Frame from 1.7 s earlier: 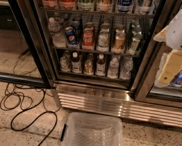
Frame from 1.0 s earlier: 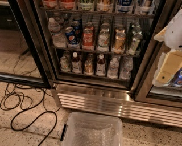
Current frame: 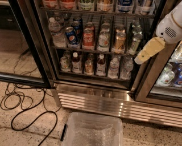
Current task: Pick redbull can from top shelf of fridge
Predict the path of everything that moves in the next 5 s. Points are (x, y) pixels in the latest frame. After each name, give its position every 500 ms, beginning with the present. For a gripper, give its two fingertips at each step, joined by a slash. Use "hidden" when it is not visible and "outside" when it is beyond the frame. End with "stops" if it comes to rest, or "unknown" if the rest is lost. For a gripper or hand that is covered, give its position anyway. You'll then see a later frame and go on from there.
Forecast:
robot gripper with yellow fingers: (136, 62)/(157, 32) (136, 62)/(158, 33) (131, 60)/(154, 32) (124, 49)/(150, 24) (121, 46)/(148, 22) (116, 43)/(144, 22) (113, 35)/(141, 19) (115, 28)/(142, 18) (118, 25)/(146, 17) (124, 19)/(152, 15) (127, 16)/(155, 13)

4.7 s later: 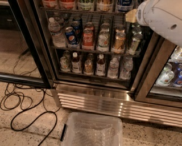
robot gripper with yellow fingers: (126, 18)/(154, 14) (128, 15)/(156, 12) (130, 11)/(157, 10) (132, 9)/(159, 7) (133, 7)/(159, 6) (134, 4)/(160, 4) (135, 4)/(160, 4) (135, 3)/(160, 4) (135, 3)/(157, 4) (135, 3)/(153, 4) (136, 3)/(152, 4)

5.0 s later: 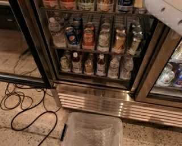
silver and blue Red Bull can: (144, 4) (144, 4) (144, 4) (144, 3) (144, 2) (143, 1) (143, 0) (143, 0) (144, 0) (146, 0) (147, 0)

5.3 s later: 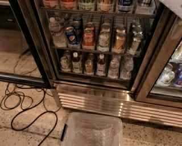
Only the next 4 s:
silver and blue Red Bull can: (147, 0) (150, 0) (156, 1) (162, 1) (164, 2) (159, 11) (155, 20) (150, 28) (142, 39)
robot gripper with yellow fingers: outside outside outside (152, 1)/(168, 2) (153, 3)/(170, 5) (148, 13)/(166, 16) (143, 23)/(161, 27) (139, 33)/(157, 37) (131, 44)/(150, 49)

